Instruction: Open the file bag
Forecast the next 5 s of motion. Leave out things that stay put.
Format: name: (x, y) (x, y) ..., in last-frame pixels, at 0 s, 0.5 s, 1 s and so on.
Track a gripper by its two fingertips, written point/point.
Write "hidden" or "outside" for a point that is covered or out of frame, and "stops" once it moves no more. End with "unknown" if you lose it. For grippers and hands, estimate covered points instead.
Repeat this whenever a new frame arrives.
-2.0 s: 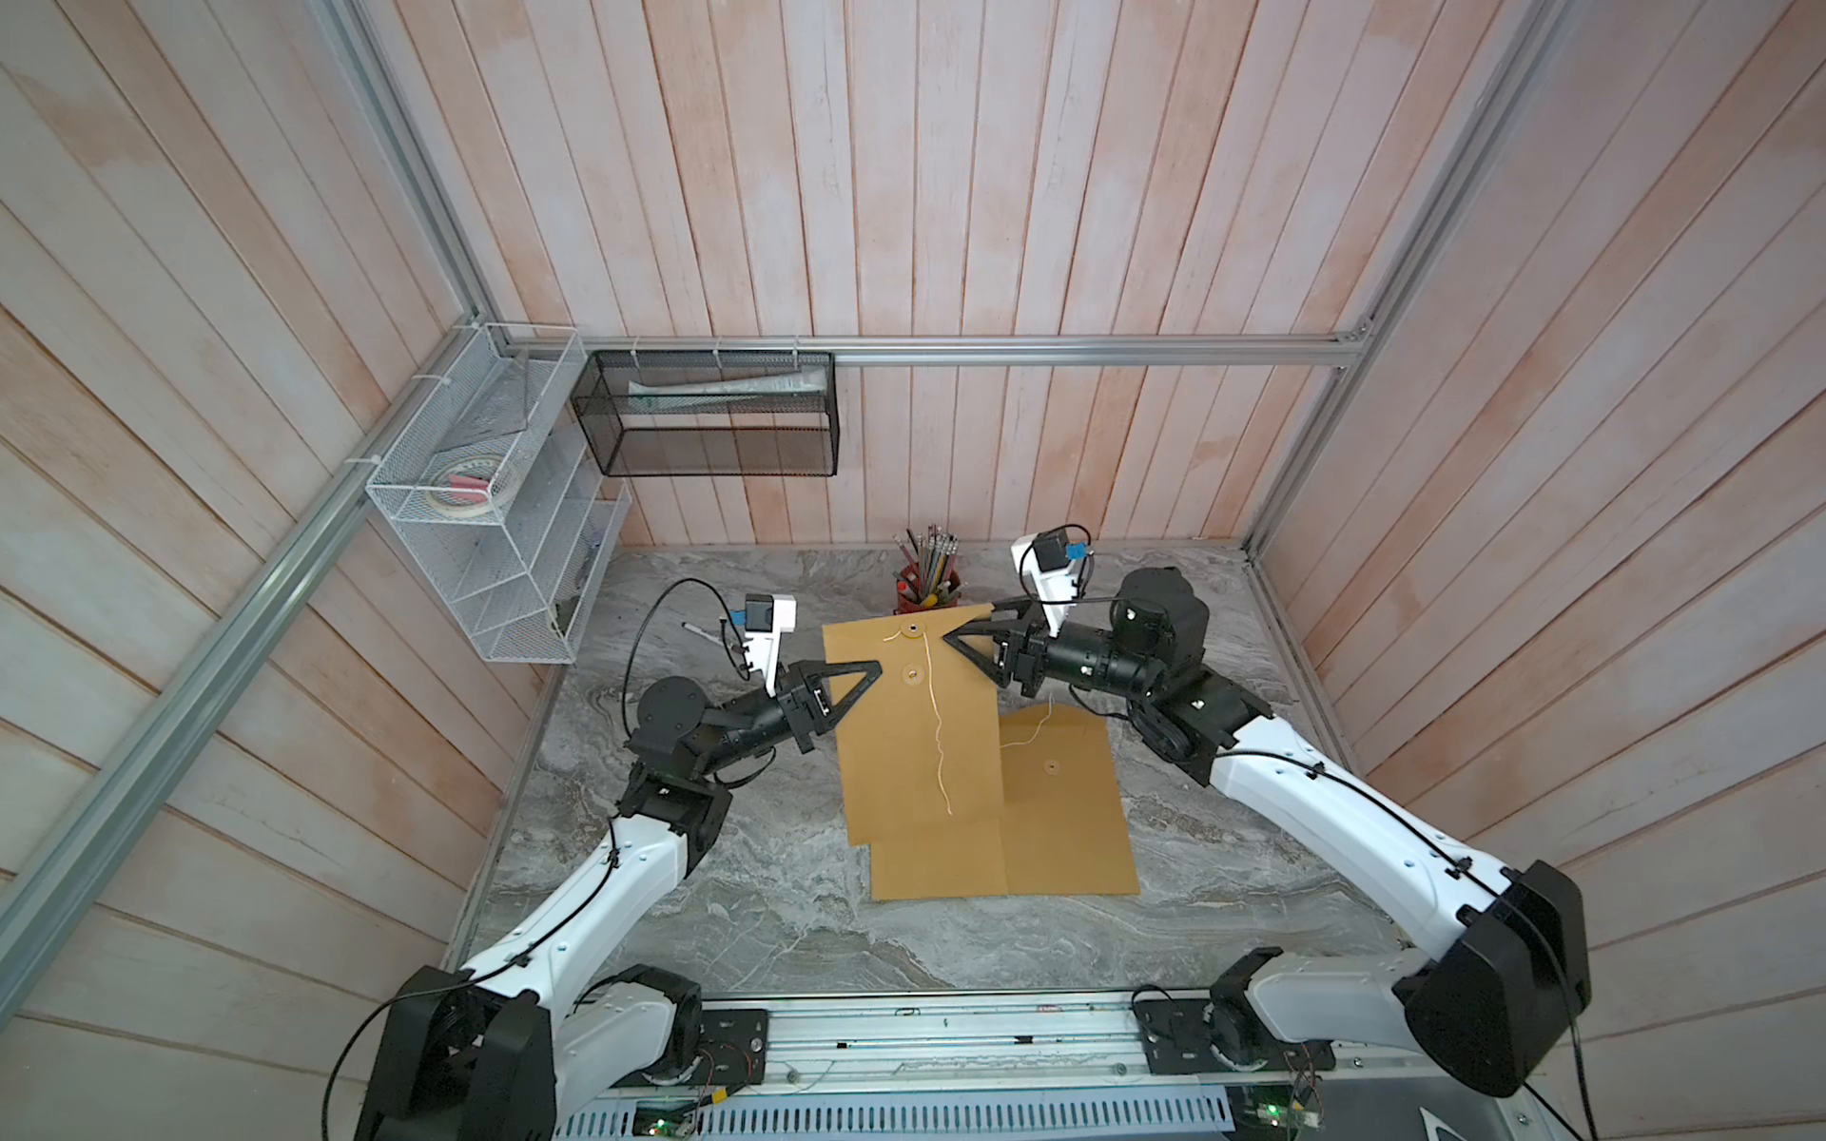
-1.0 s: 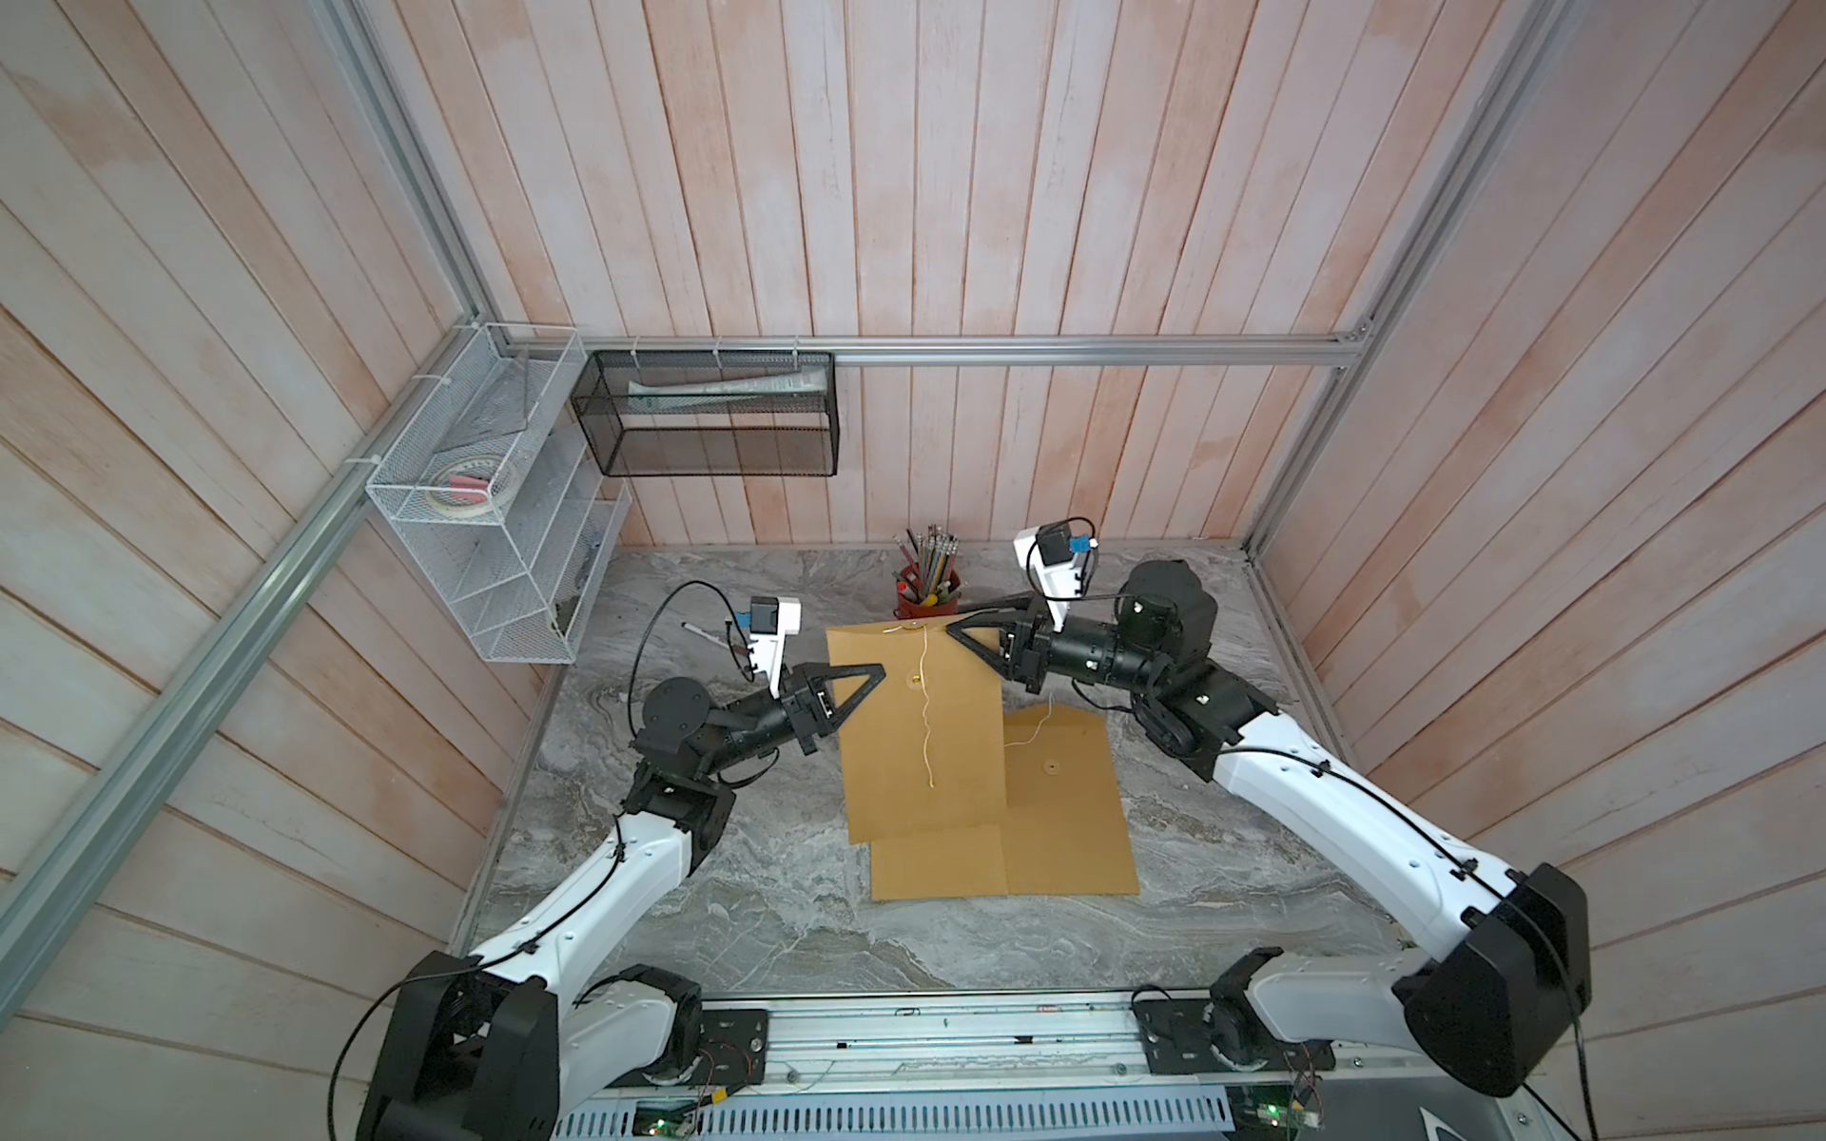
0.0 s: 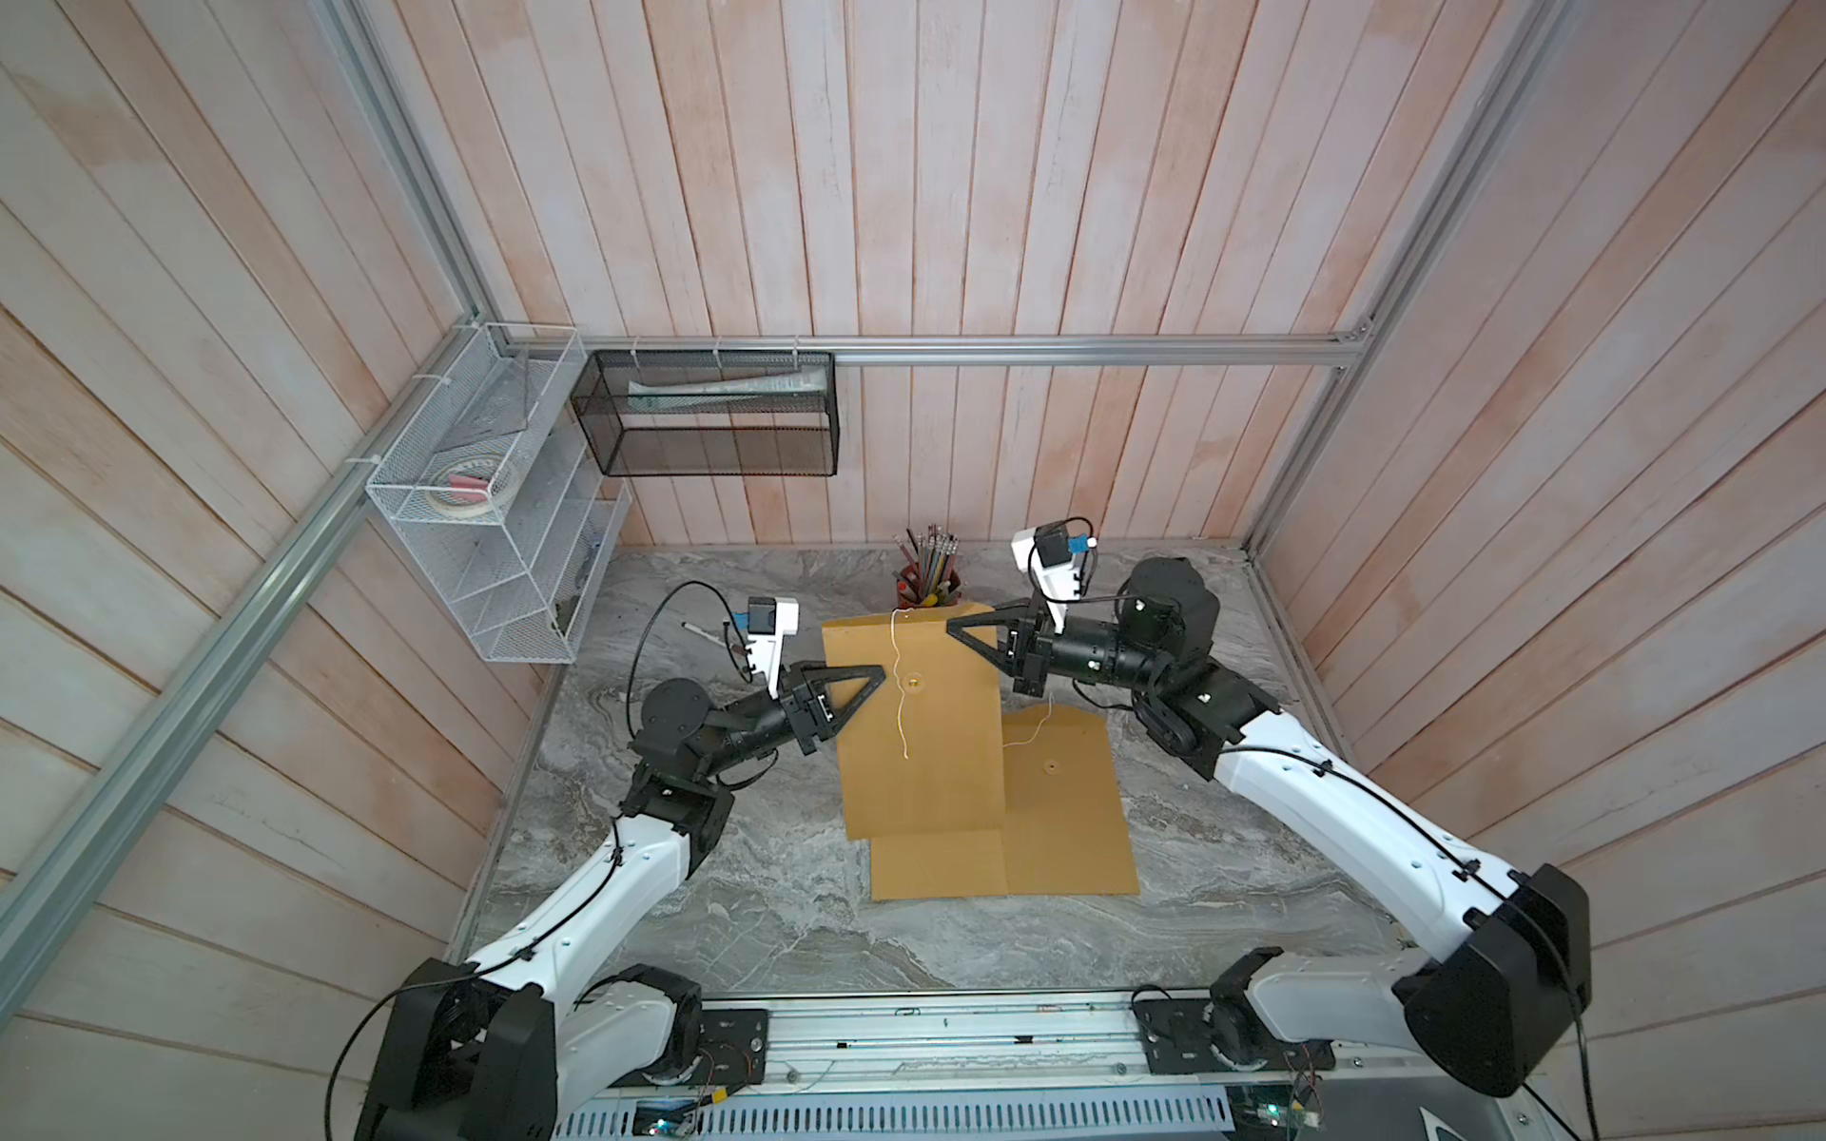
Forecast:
brown paper file bag: (916, 719) (916, 719) (916, 719) (914, 717) (915, 712) (912, 708) (904, 702) (899, 706) (900, 716) (887, 734) (857, 754)
robot's left gripper: (878, 667)/(883, 673) (881, 643)/(885, 649) (883, 634)/(887, 640) (882, 631)/(886, 637) (868, 623)/(873, 629) (869, 623)/(869, 623) (850, 612)/(850, 612) (845, 620)/(846, 620) (809, 643)/(815, 645) (755, 660)/(765, 660) (744, 678)/(756, 676)
robot's right gripper: (949, 625)/(949, 624) (949, 625)/(949, 624) (949, 625)/(949, 624) (949, 623)/(949, 623) (949, 625)/(949, 624) (945, 625)/(945, 625) (943, 644)/(949, 633) (944, 661)/(945, 661) (944, 669)/(944, 668) (933, 679)/(933, 679) (891, 704)/(891, 704)

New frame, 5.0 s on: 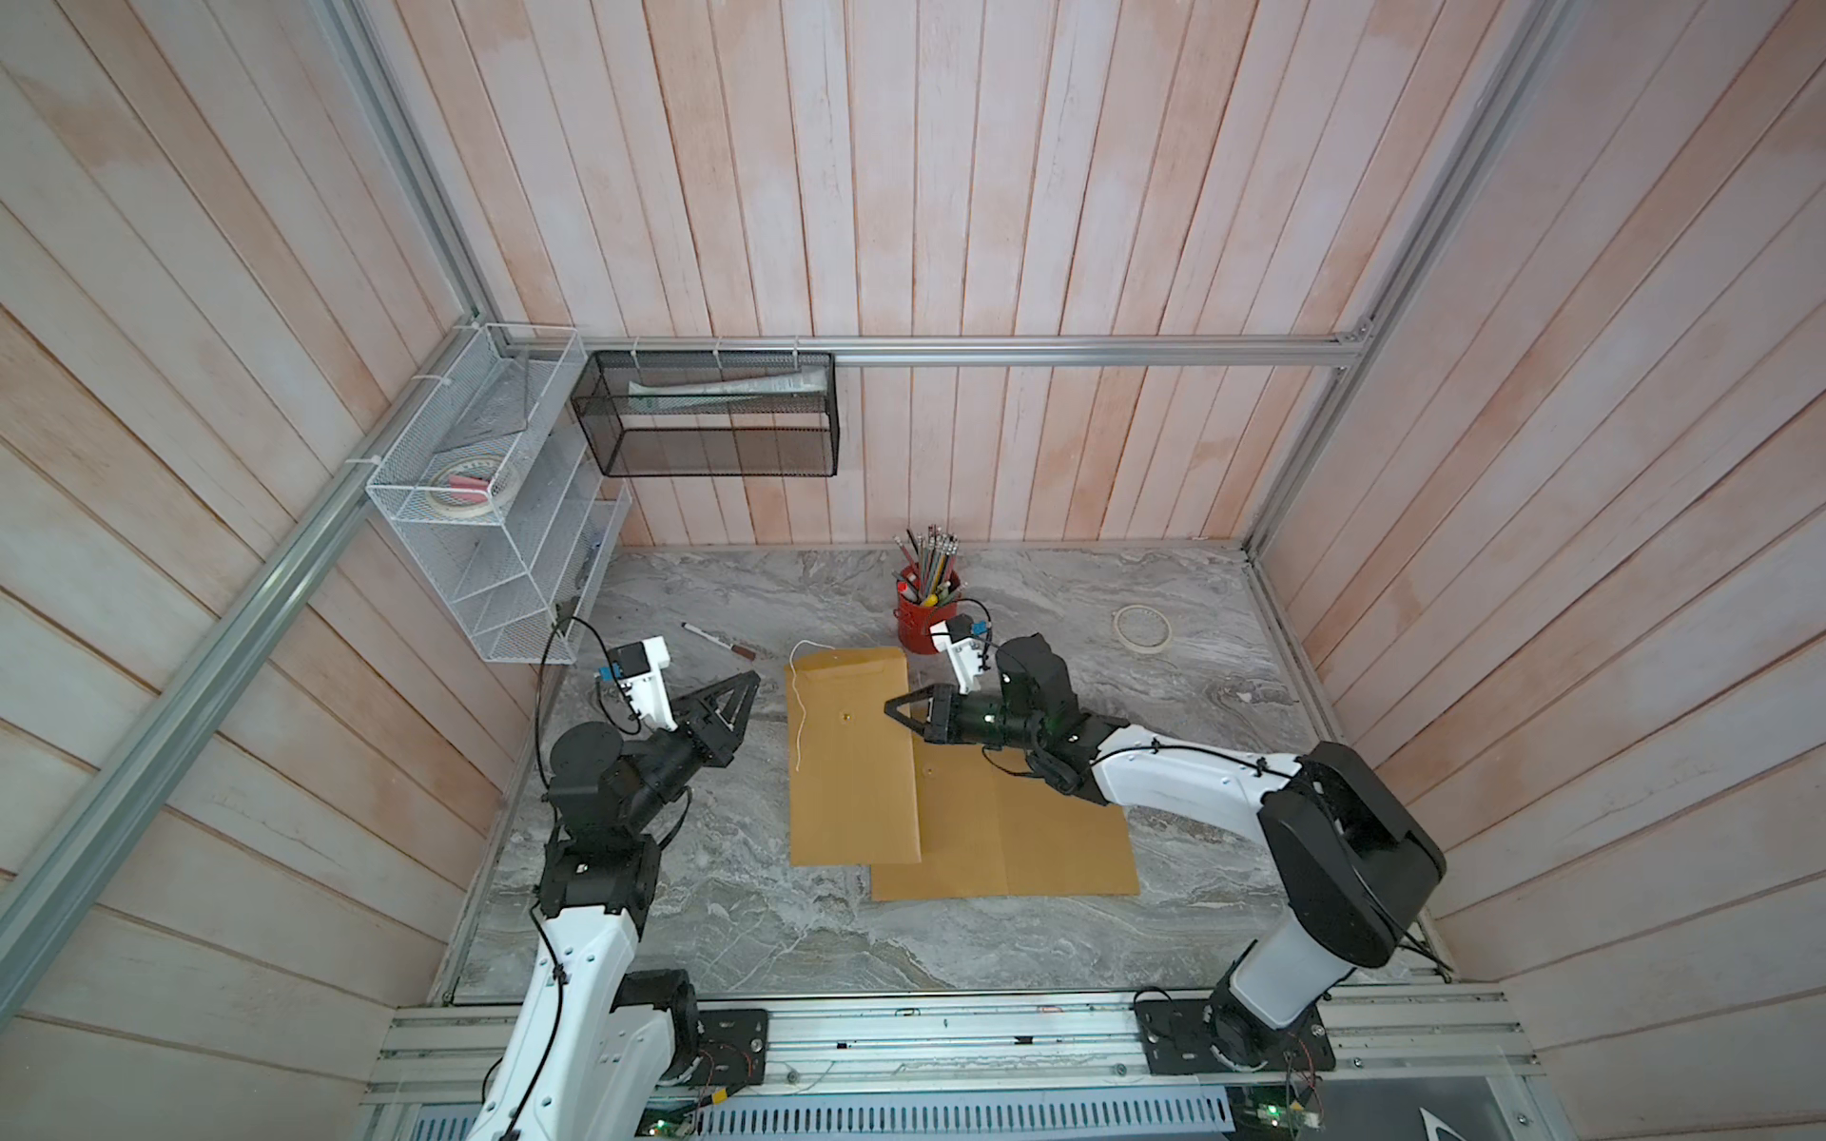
brown paper file bag: (853, 756) (833, 784) (813, 799) (804, 804) stops
robot's left gripper: (744, 678)/(756, 677) (743, 684)/(755, 682) (744, 686)/(756, 684) (743, 686)/(755, 684) (742, 686)/(755, 684) (742, 686)/(755, 684) (742, 686)/(755, 684) (743, 690)/(756, 687) (743, 690)/(756, 687) (744, 705)/(757, 701) (709, 733)/(755, 708)
robot's right gripper: (887, 707)/(887, 707) (867, 736)/(867, 736) (849, 749)/(849, 749) (840, 756)/(840, 756) (839, 757)/(843, 759) (838, 756)/(850, 762) (834, 760)/(850, 767) (840, 759)/(861, 766) (844, 739)/(866, 745) (885, 721)/(907, 725) (1044, 662)/(1074, 673)

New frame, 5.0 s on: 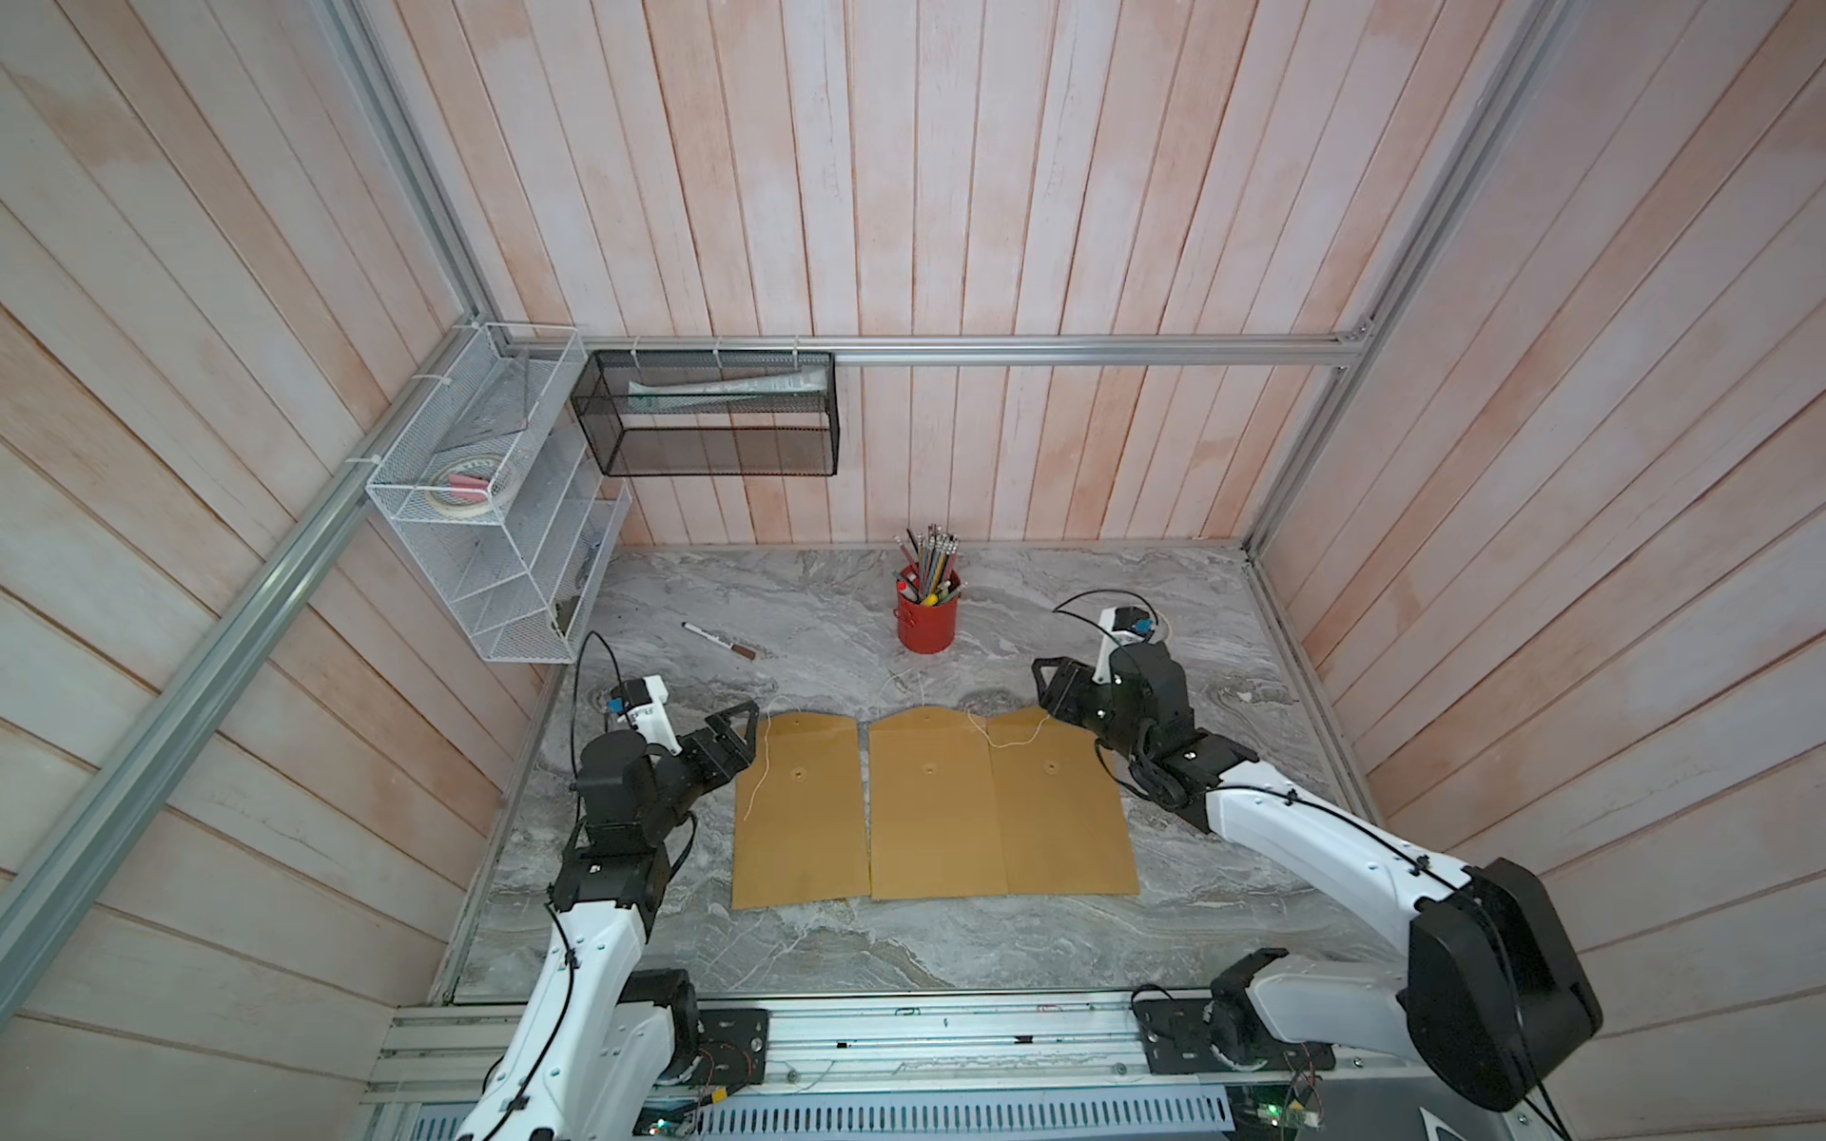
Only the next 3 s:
robot's left gripper: (712, 731)/(755, 708) (677, 734)/(732, 701) (651, 697)/(718, 679) (661, 709)/(729, 701) (677, 686)/(745, 687) stops
robot's right gripper: (1034, 664)/(1063, 674) (1129, 657)/(1188, 682) (1154, 663)/(1220, 682) (1162, 666)/(1232, 682) (1175, 680)/(1248, 696) stops

